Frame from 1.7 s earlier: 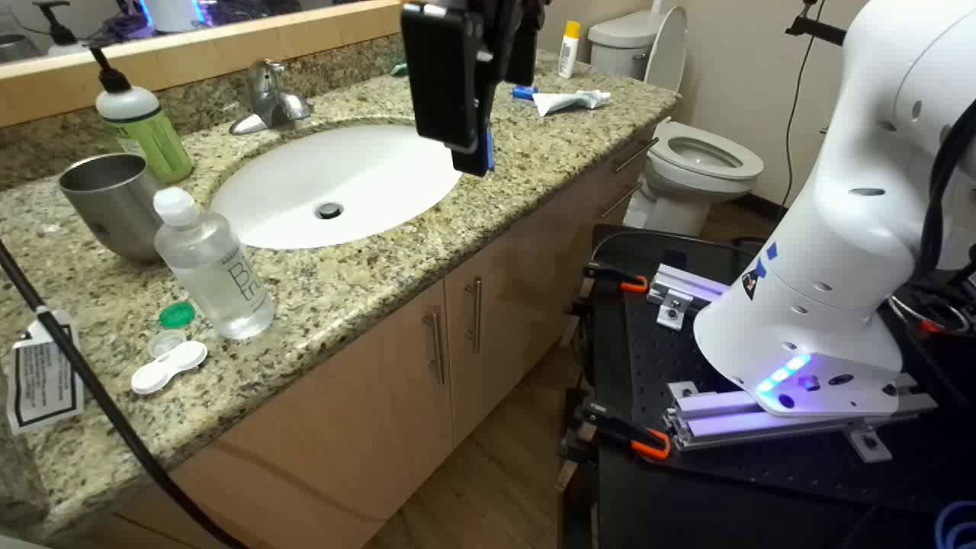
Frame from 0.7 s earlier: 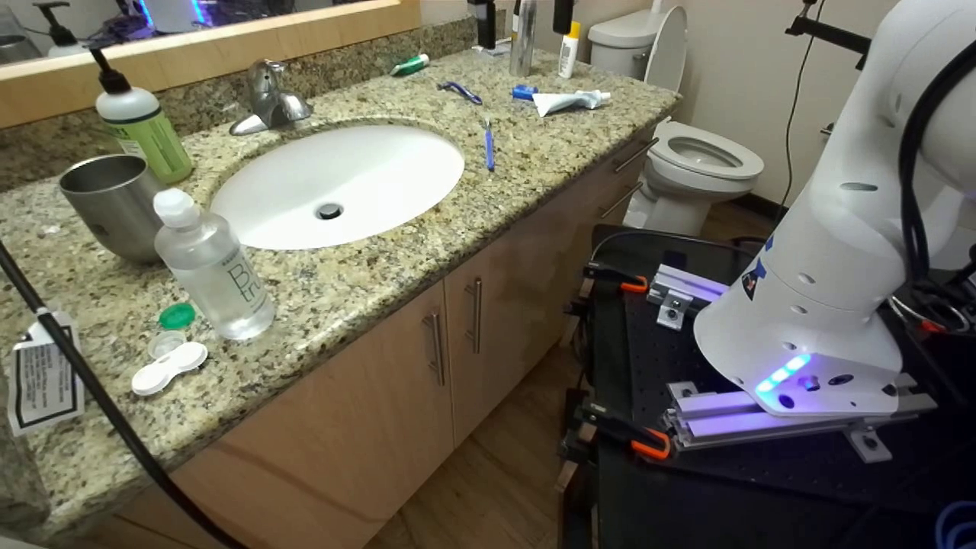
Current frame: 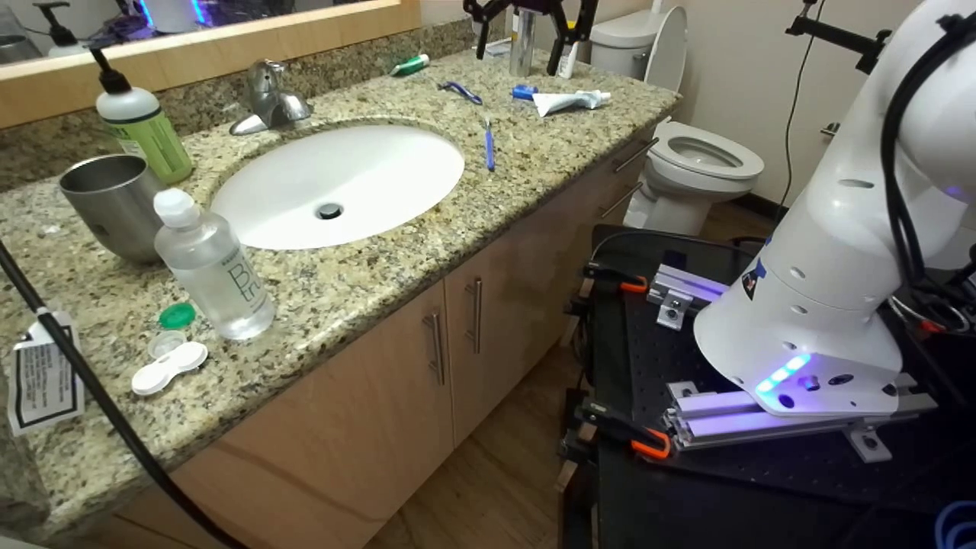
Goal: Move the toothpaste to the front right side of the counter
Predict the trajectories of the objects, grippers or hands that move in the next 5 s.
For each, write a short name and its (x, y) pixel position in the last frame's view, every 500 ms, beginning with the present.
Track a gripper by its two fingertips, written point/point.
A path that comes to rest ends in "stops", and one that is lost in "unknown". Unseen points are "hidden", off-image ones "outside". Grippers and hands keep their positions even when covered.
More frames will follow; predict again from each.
white toothpaste tube: (569, 101) (569, 101) (569, 101) (569, 101) (569, 101) (569, 101) (569, 101) (570, 102) (573, 105) (576, 107) (560, 77)
gripper: (547, 71)/(483, 56) (602, 63)/(550, 41) (604, 58)/(553, 34) (596, 44)/(562, 12) (576, 57)/(556, 24) (580, 78)/(557, 50) (583, 107)/(560, 88) (585, 116)/(562, 97) (584, 117)/(563, 100) (578, 116)/(568, 108) (558, 90)/(552, 86)

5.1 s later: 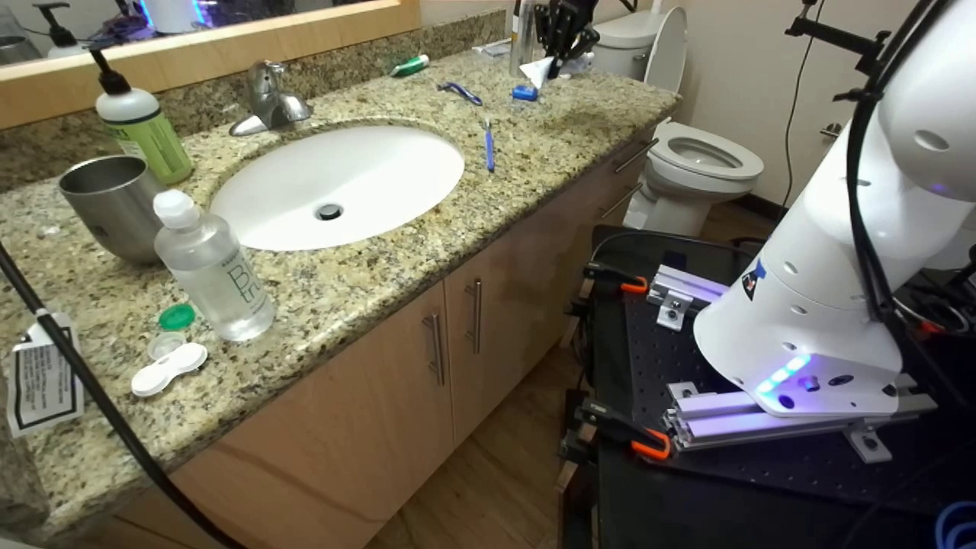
white toothpaste tube: (555, 67) (544, 54) (510, 71) (487, 154) (507, 189) (499, 226) (439, 234) (414, 245) (388, 261) (380, 270) (378, 271)
gripper: (552, 76)/(547, 72) (540, 62)/(533, 58) (516, 78)/(508, 75) (480, 171)/(470, 170) (517, 206)/(507, 209) (506, 235)/(496, 240) (445, 233)/(437, 239) (411, 250)/(401, 255) (389, 264)/(379, 269) (382, 274)/(372, 279) (380, 274)/(371, 280)

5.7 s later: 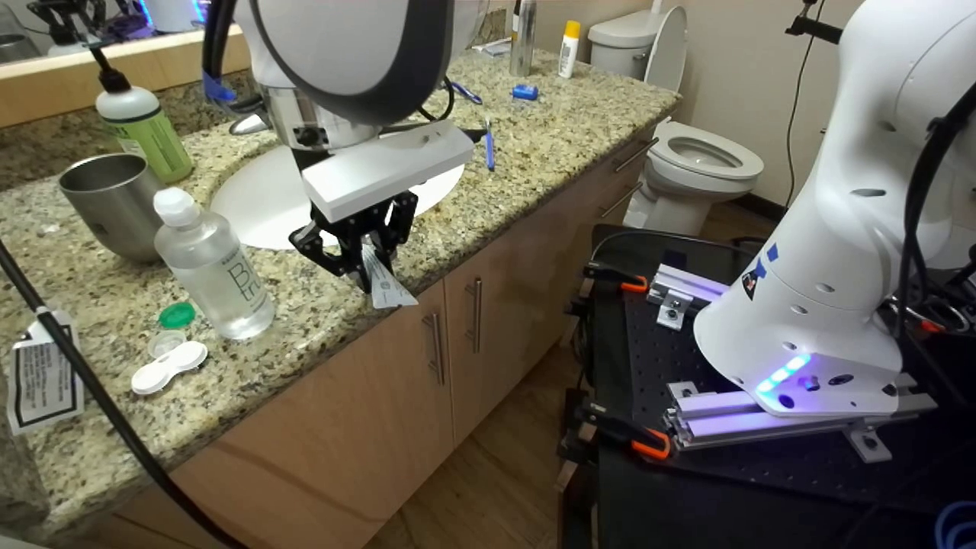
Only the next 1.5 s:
gripper: (382, 275)/(364, 285) (398, 259)/(346, 287) (431, 210)/(361, 233) (502, 105)/(429, 98)

